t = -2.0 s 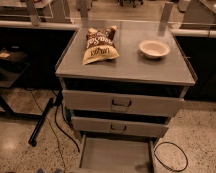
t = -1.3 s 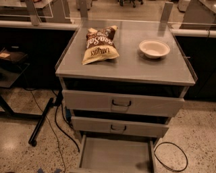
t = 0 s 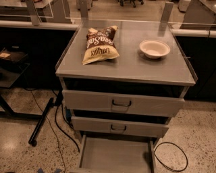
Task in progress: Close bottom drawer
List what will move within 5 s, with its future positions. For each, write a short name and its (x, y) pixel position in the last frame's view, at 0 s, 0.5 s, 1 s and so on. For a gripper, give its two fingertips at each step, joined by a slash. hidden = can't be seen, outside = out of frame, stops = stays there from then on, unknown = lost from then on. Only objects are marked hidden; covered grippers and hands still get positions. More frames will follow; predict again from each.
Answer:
robot gripper with tan fingers: outside (200, 142)/(198, 135) (192, 154)/(190, 148) (183, 166)/(182, 160) (171, 170)/(170, 167) (160, 172)/(160, 172) (160, 172)/(160, 171) (158, 172)/(158, 172) outside outside outside

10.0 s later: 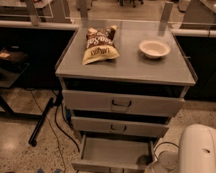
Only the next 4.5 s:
grey drawer with black handle: (116, 152) (116, 151) (116, 148) (117, 145) (117, 142) stops
robot gripper with tan fingers: (142, 172)/(144, 172) (144, 172)/(146, 169) (145, 169)/(146, 166) (145, 160)/(146, 157) (145, 151)/(146, 148) (145, 149)/(146, 147) (145, 147)/(146, 144) (146, 147)/(147, 145) (147, 147)/(148, 144) (158, 154)/(160, 152)

